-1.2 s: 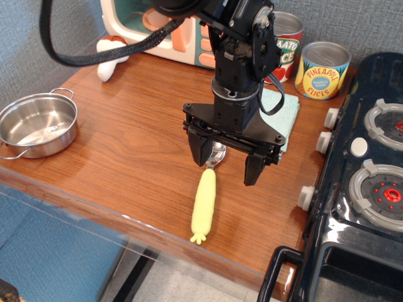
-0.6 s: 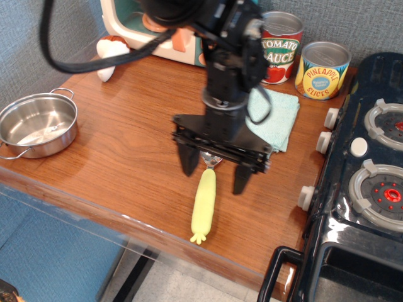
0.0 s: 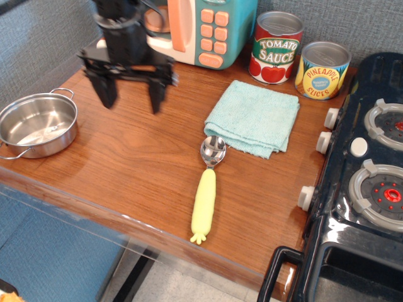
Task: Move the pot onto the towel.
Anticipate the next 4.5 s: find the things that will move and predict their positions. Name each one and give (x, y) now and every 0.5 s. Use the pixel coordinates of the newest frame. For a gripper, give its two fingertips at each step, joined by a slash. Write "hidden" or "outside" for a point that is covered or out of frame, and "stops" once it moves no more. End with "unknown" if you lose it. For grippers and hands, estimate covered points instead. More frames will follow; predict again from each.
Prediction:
small steel pot: (38, 125) (38, 125) (38, 125) (41, 124) (62, 118) (130, 100) (197, 93) (244, 96) (241, 106) (244, 109)
black robot gripper: (108, 108)/(156, 113) (65, 105)/(111, 110) (60, 121)/(100, 127) (71, 128)/(91, 133) (94, 121)/(105, 125) (161, 105)/(169, 108) (227, 100)/(236, 104) (272, 103)/(282, 109) (265, 109)/(284, 116) (262, 95)/(303, 105)

